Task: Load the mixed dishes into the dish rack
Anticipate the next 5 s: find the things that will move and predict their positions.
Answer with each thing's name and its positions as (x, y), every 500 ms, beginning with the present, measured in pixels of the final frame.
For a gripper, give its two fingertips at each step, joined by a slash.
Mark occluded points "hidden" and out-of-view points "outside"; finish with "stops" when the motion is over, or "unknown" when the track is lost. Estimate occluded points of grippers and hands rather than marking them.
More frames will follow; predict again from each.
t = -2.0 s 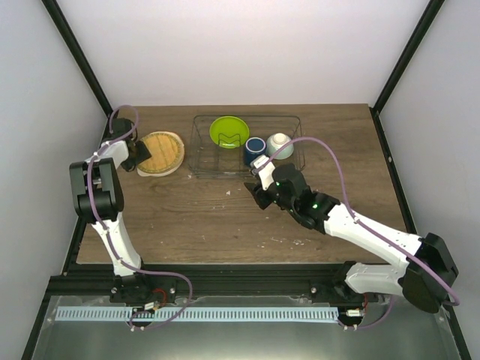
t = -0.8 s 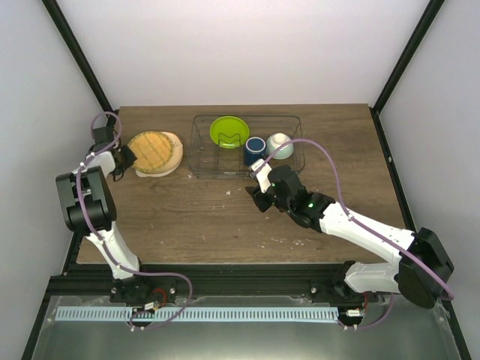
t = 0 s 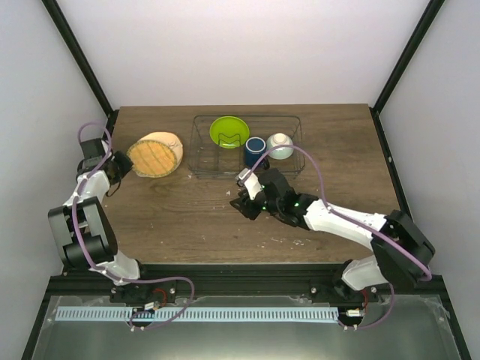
yellow woven plate: (151, 158) (154, 164) (149, 167) (151, 166) (151, 164) (151, 164) (151, 164) (149, 164) (149, 161) (148, 154) (166, 160)
robot's left gripper: (128, 163)/(128, 163) (132, 172)/(132, 172) (128, 179)/(128, 179) (129, 183)/(129, 183) (131, 185)/(131, 183) (129, 187)/(131, 180) (127, 181)/(129, 174) (130, 177)/(130, 174) (131, 171)/(131, 170) (129, 165)/(129, 165) (142, 168)/(142, 167)
robot's right gripper: (231, 203)/(239, 195) (222, 206)/(229, 198) (220, 207)/(227, 199) (219, 208)/(226, 201) (219, 208)/(226, 201) (219, 209)/(226, 201) (219, 206)/(227, 198) (218, 205)/(226, 197) (219, 206)/(227, 198) (214, 207)/(226, 197) (199, 192)/(210, 180)

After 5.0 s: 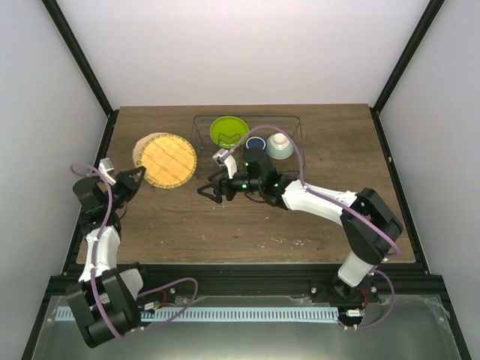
yellow woven plate: (167, 160) (176, 170) (177, 173) (179, 174) (182, 175) (191, 164) (208, 144) (214, 134) (219, 134) (222, 134) (225, 136)
robot's left gripper: (143, 168)/(143, 168) (152, 175)/(152, 175) (151, 178)/(151, 177) (155, 179)/(155, 179) (158, 181)/(158, 181) (157, 184)/(163, 178) (151, 176)/(161, 165) stops
robot's right gripper: (199, 190)/(210, 179) (197, 180)/(206, 173) (194, 178)/(203, 172) (196, 177)/(205, 170) (194, 175)/(197, 173) (198, 168)/(199, 167) (222, 136)/(223, 133) (227, 128)/(228, 125) (231, 129)/(232, 126) (235, 127)/(236, 124) (237, 130)/(238, 126)

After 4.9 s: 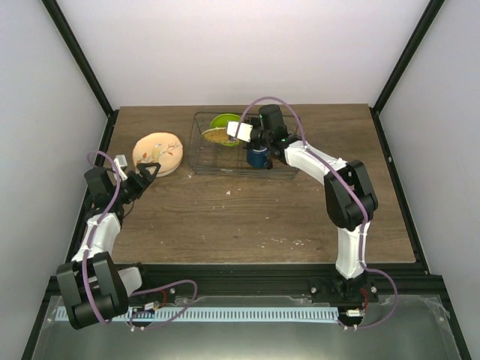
robot's left gripper: (149, 177)/(159, 164) (149, 177)/(159, 165) (149, 177)/(159, 164) (126, 165)/(142, 148) (121, 163)/(137, 148) (131, 157)/(139, 151) (133, 159)/(136, 157) (134, 159)/(135, 158) (133, 166)/(133, 166) (130, 175)/(138, 168) (131, 173)/(139, 166)
robot's right gripper: (237, 129)/(237, 126) (239, 133)/(241, 125) (239, 139)/(242, 125) (242, 132)/(255, 113) (236, 179)/(246, 169) (238, 183)/(248, 174) (238, 184)/(249, 175) (238, 187)/(248, 178) (233, 194)/(243, 185) (231, 196)/(241, 187) (231, 197)/(240, 188)

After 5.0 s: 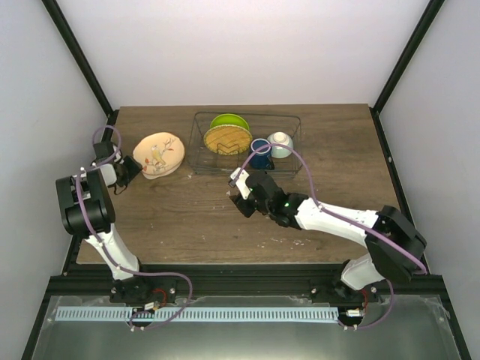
peach plate with bird pattern: (159, 154) (157, 154) (155, 157) (156, 157) (156, 157) (156, 157) (156, 158) (156, 158) (159, 164) (155, 166) (143, 159)
cream plate with blue rings: (159, 156) (159, 156) (158, 157) (157, 157) (157, 157) (158, 158) (158, 158) (159, 159) (162, 163) (165, 169) (165, 169)
robot's left gripper: (132, 173)/(139, 165) (134, 165)/(135, 165) (130, 170)/(132, 168) (127, 179)/(135, 169) (129, 172)/(137, 162) (132, 167)/(136, 162) (133, 165)/(134, 163) (133, 163)/(133, 163) (138, 174)/(138, 174) (134, 177)/(134, 177) (119, 170)/(119, 170)
robot's right gripper: (231, 198)/(240, 188) (229, 200)/(238, 190) (229, 200)/(238, 190) (228, 201)/(237, 191) (228, 203)/(237, 193) (226, 203)/(235, 193) (225, 204)/(234, 194) (224, 204)/(233, 194) (218, 205)/(227, 195) (214, 207)/(223, 198) (206, 207)/(220, 194)

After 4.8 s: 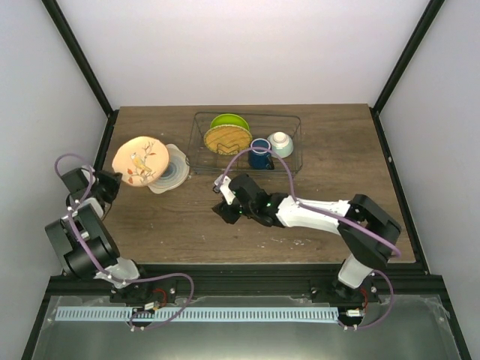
peach plate with bird pattern: (140, 161) (148, 154) (173, 163) (192, 172) (195, 173) (198, 173) (200, 174) (201, 176) (203, 176) (207, 174) (216, 146)
robot's left gripper: (120, 173)/(120, 173) (125, 165)/(125, 165) (151, 168)/(151, 168) (165, 175)/(165, 175) (169, 175)/(169, 175) (173, 175)/(173, 175) (173, 177)/(177, 174) (174, 180)/(180, 175) (178, 190)/(184, 185) (173, 191)/(183, 183) (160, 194)/(176, 182)
robot's right gripper: (213, 209)/(223, 199) (208, 193)/(224, 182) (209, 175)/(222, 167) (207, 172)/(219, 166) (209, 171)/(218, 166) (211, 172)/(214, 171) (213, 174)/(216, 173) (214, 171)/(216, 169) (218, 171)/(221, 169) (220, 168)/(222, 166) (227, 132)/(230, 128)

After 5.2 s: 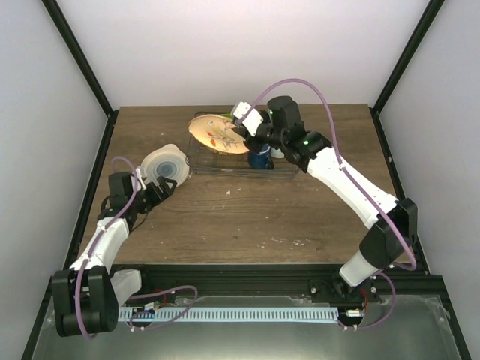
peach plate with bird pattern: (220, 134) (229, 149) (228, 147) (227, 148) (225, 149) (224, 145) (227, 145) (225, 145) (219, 148) stops
robot's right gripper: (234, 129)/(237, 124) (244, 150)/(246, 145) (243, 140)/(245, 135) (240, 145)/(242, 140) (237, 146)/(238, 142) (235, 142)/(236, 137) (239, 141)/(241, 136) (236, 141)/(238, 136) (228, 143)/(230, 138) (228, 144)/(229, 140) (229, 145)/(232, 136)

